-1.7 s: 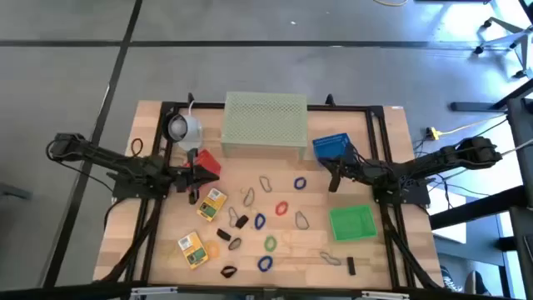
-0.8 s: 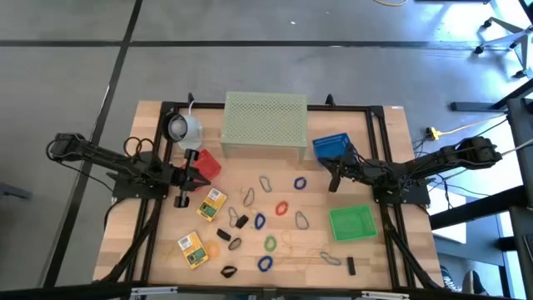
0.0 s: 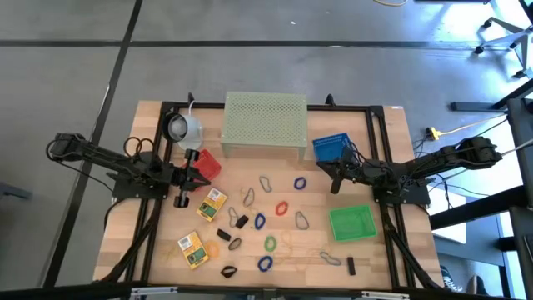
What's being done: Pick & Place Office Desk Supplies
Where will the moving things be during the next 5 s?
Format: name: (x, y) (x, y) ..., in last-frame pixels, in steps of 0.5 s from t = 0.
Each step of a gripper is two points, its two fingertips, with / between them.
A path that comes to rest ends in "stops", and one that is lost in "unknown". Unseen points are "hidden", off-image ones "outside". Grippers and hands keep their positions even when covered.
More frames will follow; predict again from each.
blue hair tie: (300, 183) (300, 183) (300, 183) (300, 183) (300, 183) (300, 183) (300, 183) (297, 184) (283, 184) (280, 174) (295, 169)
robot's left gripper: (211, 184)/(211, 184) (210, 186)/(210, 186) (214, 177)/(213, 178) (238, 181)/(237, 188) (248, 194)/(246, 203) stops
robot's right gripper: (316, 163)/(316, 162) (317, 161)/(317, 161) (308, 161)/(308, 161) (297, 179)/(298, 176) (296, 192)/(297, 183) (298, 190)/(299, 182) (298, 191)/(299, 185) (294, 189)/(294, 188) (268, 192)/(269, 191) (272, 186)/(272, 185) (278, 181)/(278, 180)

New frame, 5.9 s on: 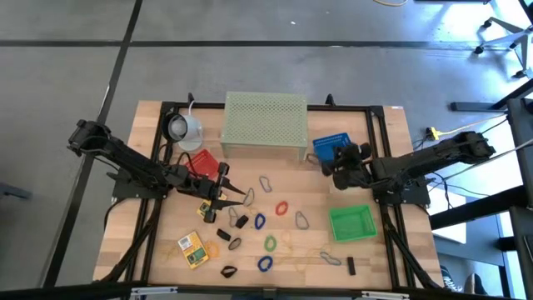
blue hair tie: (321, 159) (316, 146) hidden hidden hidden (335, 152) stops
blue hair tie: (260, 221) (260, 221) (260, 221) (260, 221) (260, 221) (260, 221) (260, 221) (260, 219) (258, 214) (261, 210) (272, 185)
robot's left gripper: (246, 195)/(244, 203) (246, 195)/(244, 203) (246, 195)/(244, 203) (246, 195)/(244, 203) (246, 196)/(243, 204) (256, 197)/(254, 207) (261, 212)/(259, 221) (262, 211)/(260, 220) (257, 207)/(256, 212) (265, 207)/(265, 208) (265, 182)/(265, 183)
robot's right gripper: (334, 145)/(335, 145) (336, 143)/(337, 143) (335, 144)/(336, 143) (331, 145)/(338, 143) (310, 161)/(318, 156) (301, 191)/(304, 184) (303, 195)/(305, 188) (302, 192)/(305, 185) (302, 191)/(305, 183) (302, 191)/(305, 183) (296, 190)/(298, 182)

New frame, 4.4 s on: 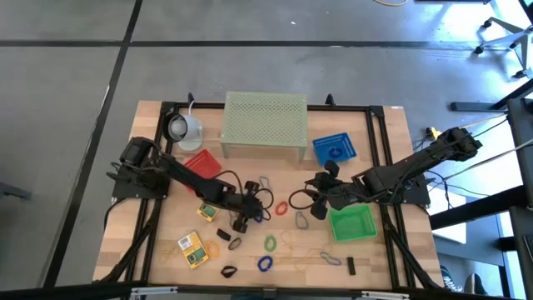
blue hair tie: (258, 216) (272, 186) (275, 182) (277, 185) (279, 189) (280, 191) (281, 189) (279, 189) (282, 186) (310, 171) (322, 151)
robot's left gripper: (261, 210)/(260, 211) (266, 181)/(267, 182) (269, 182)/(269, 182) (272, 187)/(272, 188) (275, 191)/(275, 193) (275, 190)/(275, 191) (275, 190)/(275, 191) (275, 189)/(276, 193) (269, 183)/(271, 194) (262, 180)/(265, 190) (262, 180)/(265, 190)
robot's right gripper: (302, 191)/(305, 183) (299, 191)/(301, 184) (286, 192)/(288, 183) (283, 188)/(285, 179) (282, 187)/(285, 179) (281, 192)/(283, 183) (282, 191)/(282, 189) (282, 191)/(282, 190) (283, 191)/(283, 189) (317, 169)/(318, 168) (339, 149)/(340, 148)

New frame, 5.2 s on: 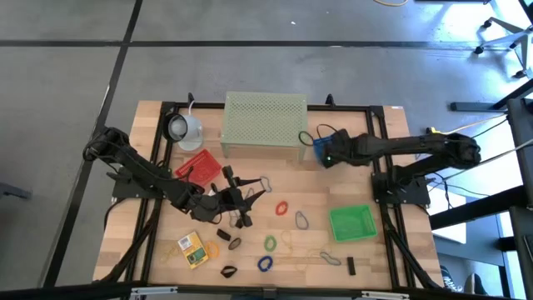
robot's left gripper: (262, 180)/(265, 189) (262, 179)/(266, 189) (262, 179)/(265, 188) (265, 185)/(266, 194) (255, 179)/(257, 186) (255, 173)/(258, 181) (259, 186)/(261, 195) (270, 200)/(271, 209) (279, 200)/(279, 208) (281, 200)/(281, 208) (279, 206)/(279, 206)
robot's right gripper: (338, 147)/(340, 146) (332, 148)/(334, 148) (331, 147)/(337, 145) (322, 146)/(328, 143) (305, 148)/(311, 143) (304, 142)/(310, 137) (298, 153)/(301, 147) (296, 191)/(297, 184) stops

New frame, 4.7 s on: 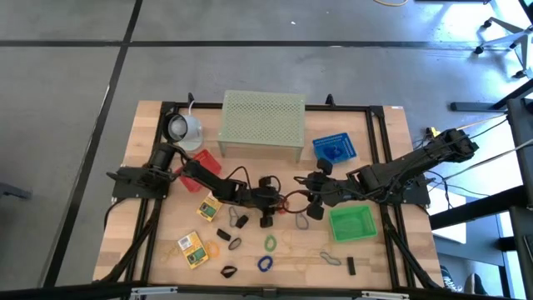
red hair tie: (283, 207) (281, 208) (286, 182) (283, 180) (282, 182) (282, 186) (283, 189) (284, 189) (292, 185) (306, 169) (320, 153)
robot's left gripper: (279, 202)/(280, 208) (280, 205)/(280, 205) (284, 181)/(284, 181) (279, 176)/(279, 177) (280, 179)/(280, 180) (282, 185)/(282, 186) (283, 189)/(283, 190) (283, 189)/(283, 191) (282, 182)/(283, 191) stops
robot's right gripper: (297, 191)/(299, 183) (297, 191)/(299, 183) (297, 189)/(299, 182) (292, 182)/(295, 175) (290, 180)/(292, 172) (286, 189)/(287, 180) (280, 192)/(281, 184) (281, 185)/(281, 184) (294, 176)/(294, 176) (320, 153)/(321, 153) (330, 138)/(330, 138)

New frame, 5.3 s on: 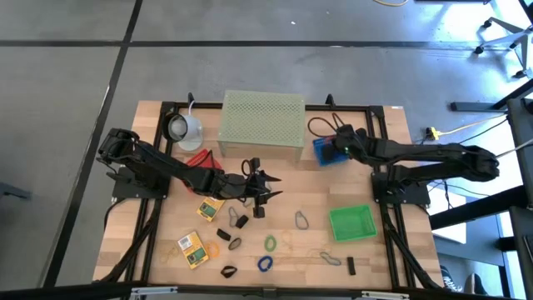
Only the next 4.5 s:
robot's left gripper: (281, 181)/(282, 191) (281, 182)/(282, 191) (270, 182)/(271, 192) (250, 181)/(252, 189) (249, 193)/(249, 201) (251, 193)/(251, 200) (251, 195)/(251, 196) (265, 191)/(265, 191) (271, 187)/(271, 188) (269, 179)/(269, 179)
robot's right gripper: (331, 138)/(332, 138) (328, 142)/(333, 140) (318, 142)/(324, 139) (311, 159)/(316, 155) (310, 163)/(315, 158) (311, 162)/(315, 156) (311, 162)/(315, 157) (310, 162)/(315, 156) (303, 162)/(307, 156) (291, 180)/(292, 172)

